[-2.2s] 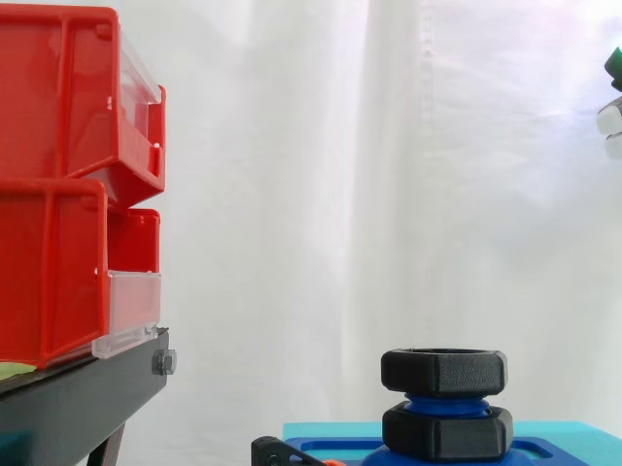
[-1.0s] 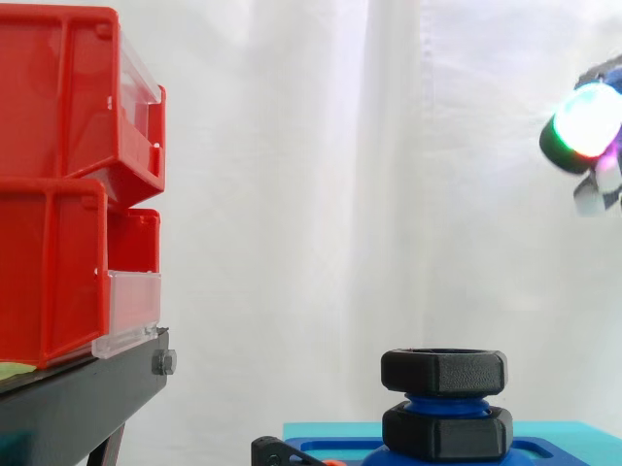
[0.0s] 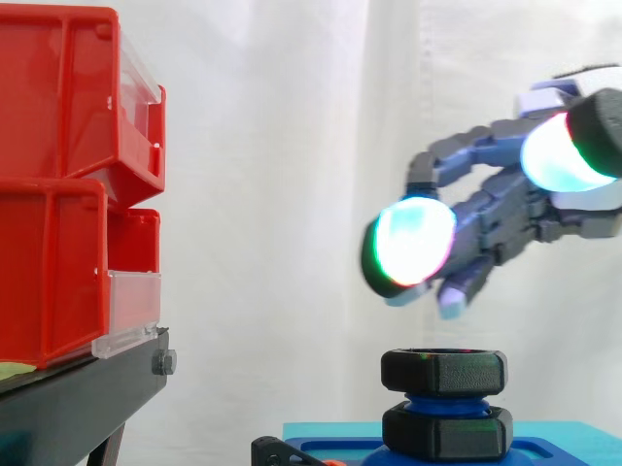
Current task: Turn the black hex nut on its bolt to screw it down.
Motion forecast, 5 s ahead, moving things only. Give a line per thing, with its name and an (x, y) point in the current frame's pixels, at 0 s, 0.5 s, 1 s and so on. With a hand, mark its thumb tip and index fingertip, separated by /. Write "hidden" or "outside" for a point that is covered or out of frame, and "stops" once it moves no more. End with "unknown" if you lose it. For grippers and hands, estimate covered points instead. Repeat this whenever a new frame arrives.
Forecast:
five-fingered robot hand: (527, 165)/(394, 284) (448, 151)/(325, 257) (444, 165)/(321, 274) (443, 230)/(332, 340) (432, 271)/(329, 376) (420, 289)/(333, 393) (415, 295)/(339, 404) (418, 295)/(345, 408) (418, 295)/(347, 405) (421, 290)/(356, 390) (405, 225)/(335, 328)

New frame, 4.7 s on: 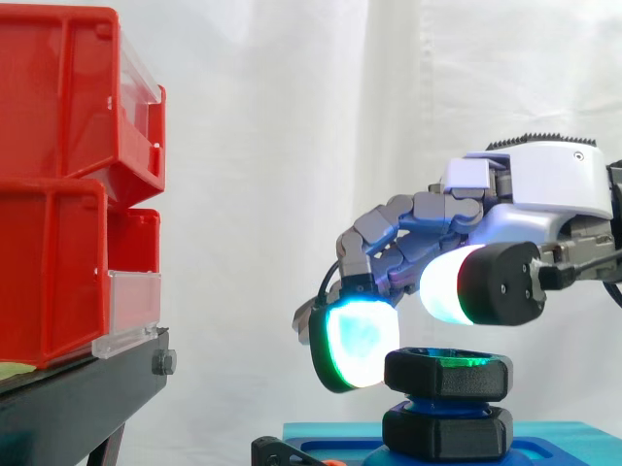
five-fingered robot hand: (423, 287)/(361, 384) (397, 193)/(323, 300) (384, 212)/(296, 320) (379, 229)/(290, 349) (402, 258)/(310, 379) (415, 273)/(324, 392) (423, 280)/(339, 396) (439, 291)/(347, 398) (443, 281)/(363, 395) (442, 232)/(358, 353) (441, 174)/(333, 316)

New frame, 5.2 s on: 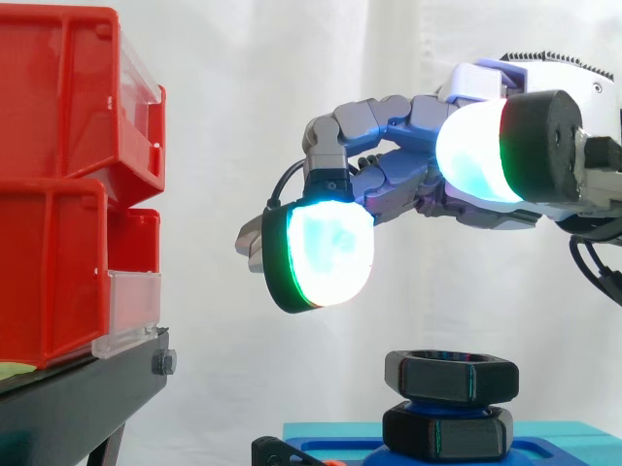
five-fingered robot hand: (440, 149)/(320, 304) (440, 170)/(323, 329) (439, 192)/(327, 350) (436, 212)/(328, 367) (434, 225)/(335, 374) (437, 240)/(344, 381) (442, 256)/(355, 388) (452, 260)/(374, 386) (442, 223)/(360, 350) (418, 163)/(322, 295) (431, 204)/(336, 359)

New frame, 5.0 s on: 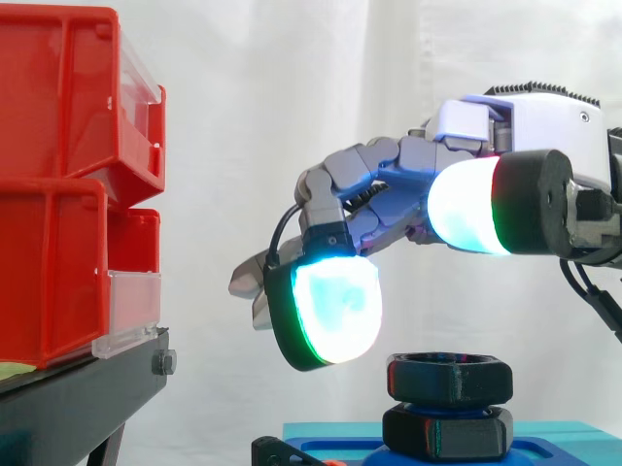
five-fingered robot hand: (431, 204)/(336, 359) (440, 238)/(351, 387) (446, 249)/(353, 386) (454, 240)/(361, 370) (463, 218)/(373, 347) (411, 131)/(323, 278) (395, 164)/(299, 336) (406, 191)/(312, 359) (416, 218)/(324, 382) (424, 234)/(336, 394) (437, 246)/(351, 404)

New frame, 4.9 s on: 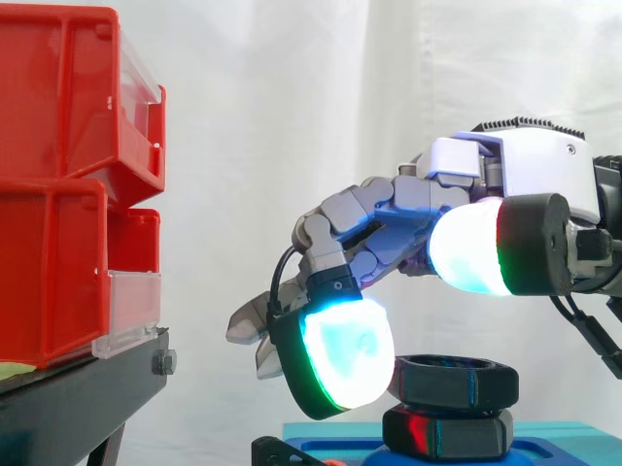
five-fingered robot hand: (433, 245)/(350, 406) (453, 251)/(357, 398) (459, 251)/(367, 383) (454, 195)/(381, 322) (435, 148)/(341, 269) (445, 196)/(286, 328) (456, 250)/(323, 373) (479, 306)/(349, 422) (488, 331)/(356, 440) (475, 300)/(343, 410) (490, 297)/(350, 396)

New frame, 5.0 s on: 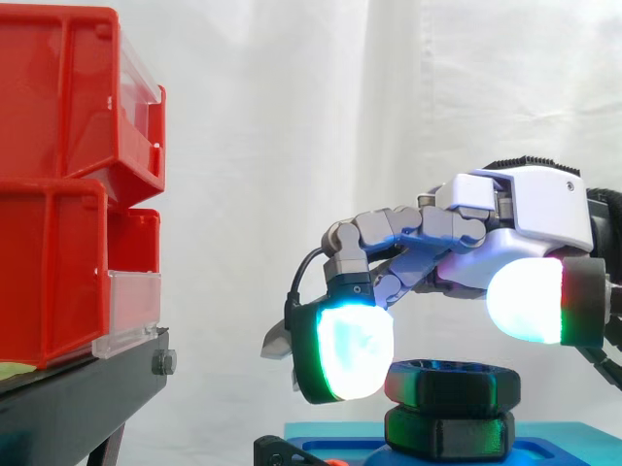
five-fingered robot hand: (490, 297)/(350, 396) (494, 293)/(377, 382) (476, 209)/(340, 318) (478, 208)/(317, 340) (495, 284)/(321, 392) (495, 365)/(315, 404) (499, 365)/(324, 405) (503, 339)/(338, 404) (506, 312)/(351, 403) (513, 297)/(371, 393) (508, 260)/(363, 344)

